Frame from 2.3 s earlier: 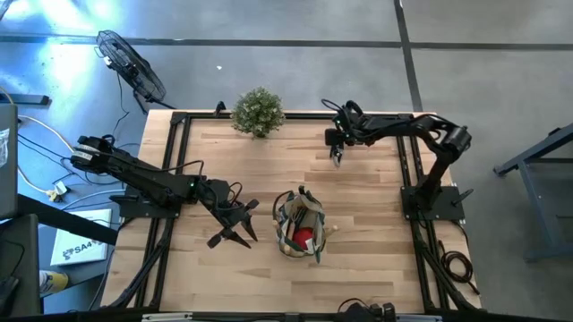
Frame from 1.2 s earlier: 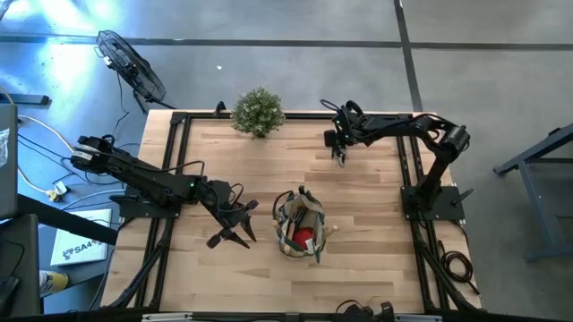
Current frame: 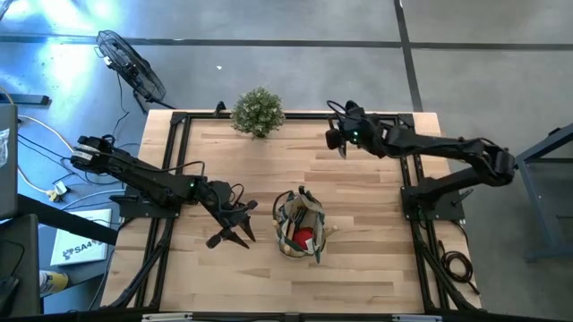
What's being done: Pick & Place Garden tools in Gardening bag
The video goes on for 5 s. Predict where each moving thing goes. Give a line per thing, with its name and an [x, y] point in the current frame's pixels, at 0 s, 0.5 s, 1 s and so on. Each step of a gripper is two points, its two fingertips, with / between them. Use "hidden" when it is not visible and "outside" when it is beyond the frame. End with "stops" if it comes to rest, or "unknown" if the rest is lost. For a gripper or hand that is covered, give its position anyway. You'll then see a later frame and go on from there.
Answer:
grey-handled pruning shears: [342, 148] [335, 154] [321, 174] [312, 197] [308, 207] [304, 210] [306, 202] [310, 194] [306, 193] [297, 203] [296, 209]
robot's left gripper: [255, 243]/[249, 249] [256, 241]/[251, 247] [259, 237]/[255, 243] [261, 235]/[257, 242] [261, 235]/[257, 242] [261, 236]/[256, 242] [261, 236]/[256, 242] [261, 234]/[256, 241] [261, 230]/[257, 237] stops
robot's right gripper: [338, 122]/[340, 122] [331, 135]/[333, 134] [319, 162]/[320, 160] [318, 187]/[319, 184] [310, 210]/[310, 208] [307, 205]/[308, 203] [309, 196]/[310, 194] [314, 185]/[315, 184] [315, 183]/[317, 182] [303, 194]/[305, 193] [308, 203]/[310, 202]

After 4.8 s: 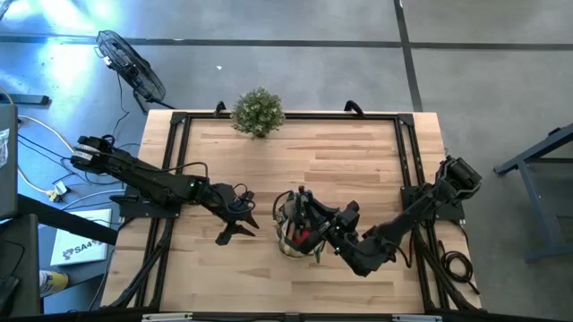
robot's left gripper: [258, 229]/[255, 236] [258, 230]/[254, 236] [256, 230]/[253, 236] [255, 227]/[251, 234] [249, 204]/[245, 212] [264, 203]/[260, 211] [274, 207]/[270, 215] [284, 203]/[281, 211] [293, 210]/[290, 218] stops

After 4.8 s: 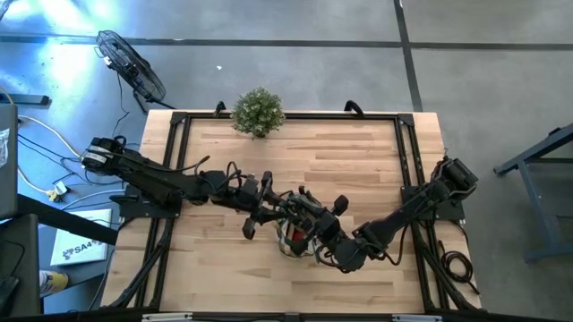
grey-handled pruning shears: [291, 209] [293, 211] [294, 212] [291, 214] [278, 214] [258, 202] [238, 189] [242, 186] [253, 184] [263, 192] [267, 195]
robot's left gripper: [293, 207]/[290, 216] [292, 209]/[291, 213] [292, 210]/[291, 214] [292, 211]/[291, 215] [268, 201]/[267, 205] [230, 173]/[231, 177] [228, 185]/[228, 189] [233, 181]/[232, 184] [245, 181]/[244, 184] [258, 188]/[257, 191] [259, 190]/[258, 193]
robot's right gripper: [295, 203]/[297, 201] [293, 206]/[296, 203] [292, 214]/[298, 207] [296, 241]/[306, 225] [303, 257]/[311, 239] [299, 250]/[308, 233] [294, 236]/[304, 222] [275, 226]/[284, 211] [271, 217]/[279, 203] [271, 213]/[279, 200] [269, 209]/[277, 196]

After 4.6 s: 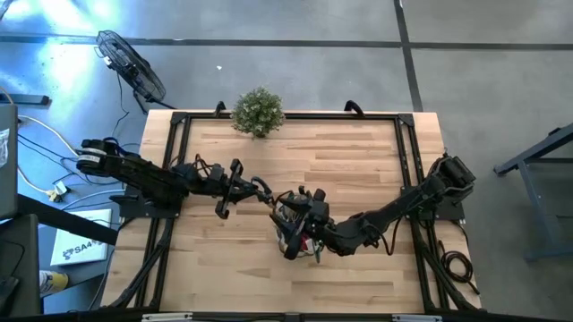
grey-handled pruning shears: [265, 193] [268, 196] [271, 198] [274, 200] [274, 208] [276, 222] [280, 228] stops
robot's left gripper: [258, 189]/[257, 192] [259, 192]/[258, 194] [266, 202]/[265, 205] [268, 198]/[268, 201] [268, 205]/[267, 208] [275, 226]/[274, 229] [277, 227]/[275, 230] [281, 226]/[280, 229] [284, 226]/[282, 232] [285, 223]/[282, 232] [284, 220]/[281, 230]
robot's right gripper: [271, 213]/[279, 200] [269, 210]/[277, 197] [269, 212]/[277, 199] [269, 214]/[277, 201] [269, 214]/[277, 201] [269, 216]/[276, 202] [269, 218]/[277, 205] [269, 220]/[277, 206] [270, 223]/[277, 209] [269, 226]/[276, 211] [270, 228]/[277, 213]

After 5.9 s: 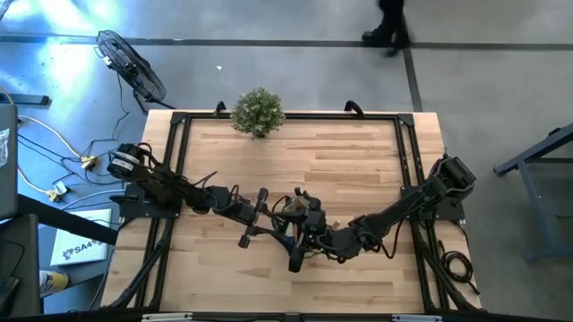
robot's left gripper: [283, 224]/[280, 234] [284, 224]/[281, 234] [285, 224]/[282, 234] [285, 223]/[281, 233] [283, 221]/[279, 232] [277, 214]/[274, 224] [265, 184]/[265, 185] [237, 160]/[237, 160] [232, 149]/[232, 149] [228, 142]/[228, 142] [228, 145]/[228, 145]
robot's right gripper: [270, 230]/[276, 215] [270, 230]/[276, 215] [270, 235]/[276, 220] [270, 235]/[276, 220] [270, 235]/[276, 220] [276, 234]/[282, 216] [307, 217]/[310, 211] [328, 200]/[328, 200] [349, 178]/[349, 178] [375, 164]/[375, 164] [369, 170]/[369, 170]

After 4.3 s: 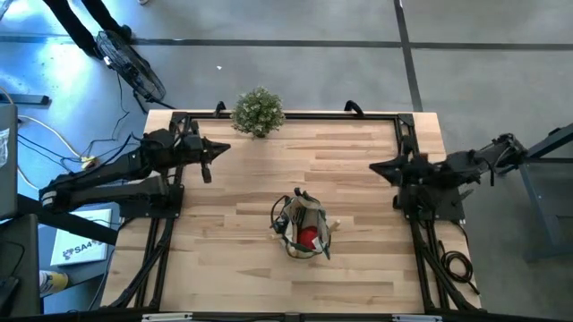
robot's left gripper: [231, 145]/[231, 145] [229, 145]/[229, 145] [229, 148]/[229, 148] [229, 148]/[229, 148] [229, 149]/[229, 149] [229, 149]/[229, 149] [229, 149]/[229, 149] [230, 150]/[230, 150] [218, 154]/[218, 154] [216, 159]/[216, 159] [222, 175]/[222, 175]

